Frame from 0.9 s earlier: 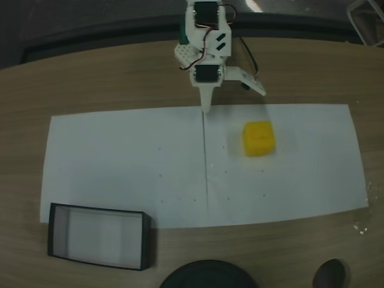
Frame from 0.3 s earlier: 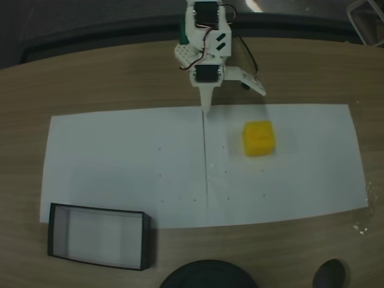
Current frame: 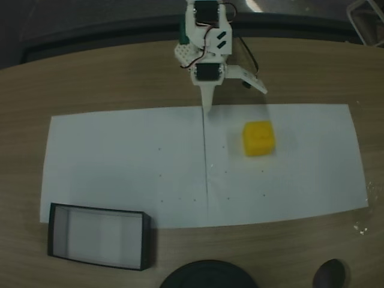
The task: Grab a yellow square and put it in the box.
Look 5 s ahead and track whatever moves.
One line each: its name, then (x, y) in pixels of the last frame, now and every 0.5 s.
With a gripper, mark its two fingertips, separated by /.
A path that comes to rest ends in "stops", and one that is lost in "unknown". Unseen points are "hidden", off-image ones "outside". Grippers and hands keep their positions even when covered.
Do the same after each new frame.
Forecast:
yellow cube: (259, 139) (259, 139) (259, 139) (259, 139) (258, 138) (256, 137) (255, 136) (178, 154) (121, 186) (92, 224) (113, 242)
white robot gripper: (207, 112)/(207, 109) (252, 99)/(234, 88) (272, 106)/(247, 89) (276, 127)/(251, 105) (278, 143)/(254, 118) (271, 143)/(253, 120) (264, 142)/(251, 123) (176, 156)/(178, 143) (114, 188)/(126, 174) (81, 228)/(98, 209) (120, 220)/(134, 195)

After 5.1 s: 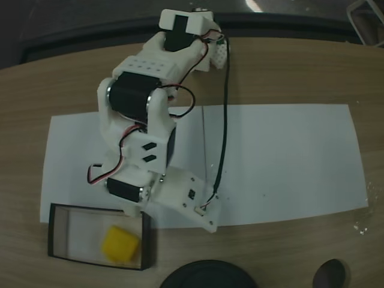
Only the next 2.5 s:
white robot gripper: (131, 216)/(145, 190) (244, 118)/(241, 109) (226, 71)/(224, 69) (211, 57)/(211, 58) (195, 101)/(195, 98) (204, 113)/(204, 110)

